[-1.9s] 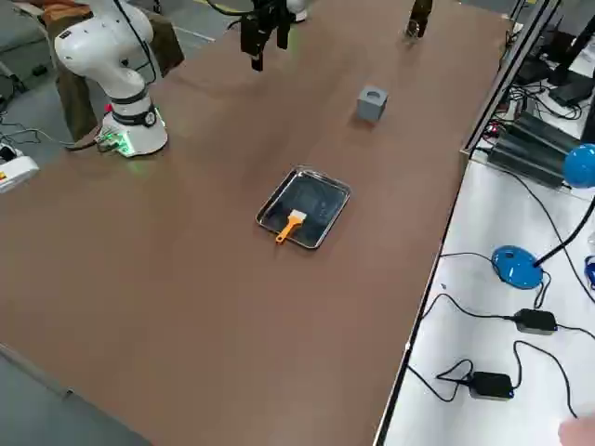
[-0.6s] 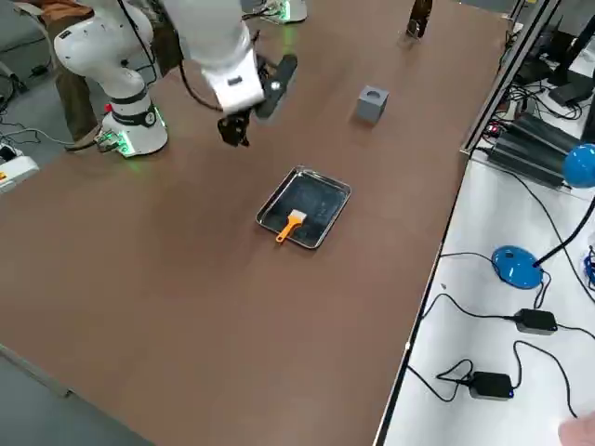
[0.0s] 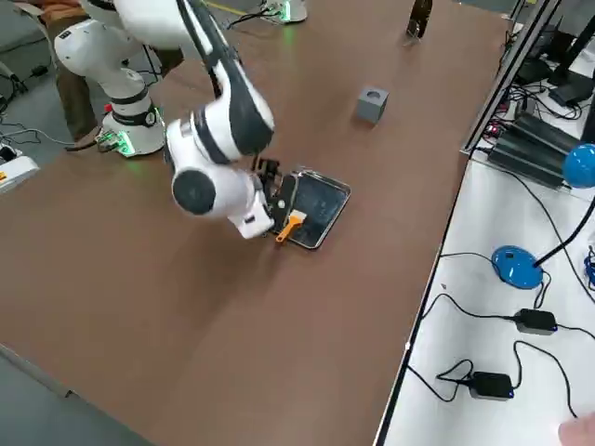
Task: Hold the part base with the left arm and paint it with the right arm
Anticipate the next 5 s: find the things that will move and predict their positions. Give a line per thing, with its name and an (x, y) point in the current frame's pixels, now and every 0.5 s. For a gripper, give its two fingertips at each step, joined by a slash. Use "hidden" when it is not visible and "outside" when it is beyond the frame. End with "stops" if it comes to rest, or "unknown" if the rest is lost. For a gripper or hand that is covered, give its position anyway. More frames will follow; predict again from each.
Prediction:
robot's left gripper: outside (392, 17)/(392, 17) (387, 46)/(387, 46) (380, 60)/(380, 60) (379, 82)/(379, 82) stops
robot's right gripper: (269, 210)/(279, 177) (278, 242)/(286, 211) (279, 250)/(286, 222) (278, 245)/(284, 221) (281, 239)/(284, 225) (282, 238)/(285, 225) (283, 236)/(285, 227) (284, 233)/(284, 230) (287, 224)/(287, 222) (299, 205)/(300, 203) (316, 199)/(317, 198)

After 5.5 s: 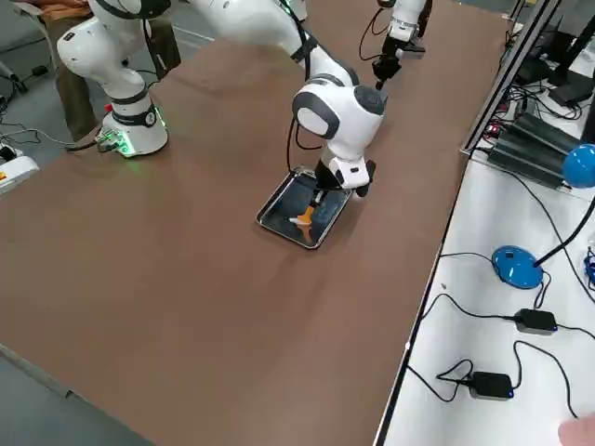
orange-handled paintbrush: (306, 215) (315, 187) (317, 178) (308, 198) (298, 218) (344, 171) hidden hidden (387, 129) (380, 124) (376, 119)
robot's right gripper: (314, 205)/(314, 204) (327, 176)/(328, 175) (323, 164)/(323, 163) (309, 192)/(310, 191) (303, 207)/(304, 206) (338, 161)/(339, 159) (366, 134)/(366, 132) (377, 145)/(377, 143) (382, 140)/(381, 139) (371, 134)/(370, 134) (366, 131)/(365, 130)

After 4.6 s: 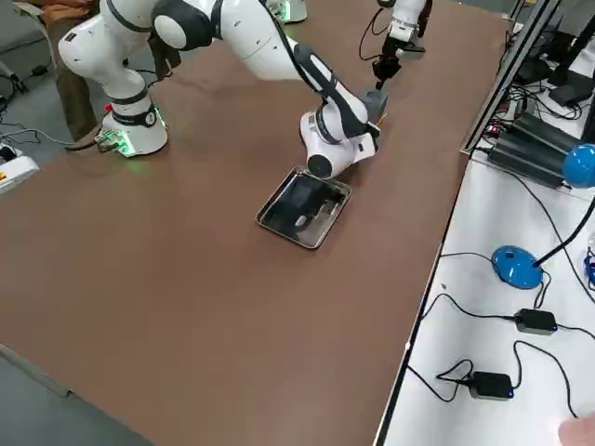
orange-handled paintbrush: (378, 123) (376, 118) (368, 116) (361, 114) (353, 111) (346, 109) (357, 112) (365, 123) (374, 137) (382, 151) (349, 174)
robot's right gripper: (369, 134)/(368, 133) (365, 131)/(364, 130) (357, 130)/(357, 129) (347, 129)/(346, 128) (341, 125)/(340, 125) (339, 122)/(338, 121) (349, 122)/(348, 122) (364, 122)/(363, 121) (382, 128)/(381, 127) (368, 159)/(367, 158) (324, 175)/(324, 174)

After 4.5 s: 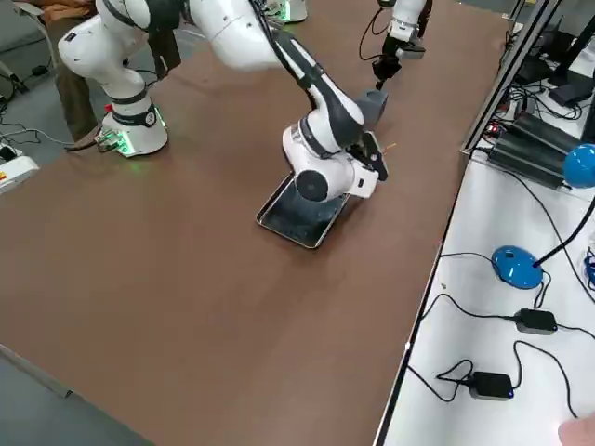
orange-handled paintbrush: (382, 151) (349, 174) (316, 198) (290, 217) (291, 220) (293, 222) stops
robot's left gripper: (379, 86)/(379, 86) (383, 80)/(383, 80) (404, 18)/(410, 18) outside outside outside outside outside stops
robot's right gripper: (368, 159)/(367, 158) (324, 175)/(324, 174) (292, 201)/(292, 200) (277, 218)/(278, 217) (278, 225)/(279, 224) (278, 232)/(280, 226) (274, 239)/(278, 227) (272, 250)/(278, 229) (279, 246)/(291, 210) (301, 163)/(322, 135) (291, 88)/(314, 67)

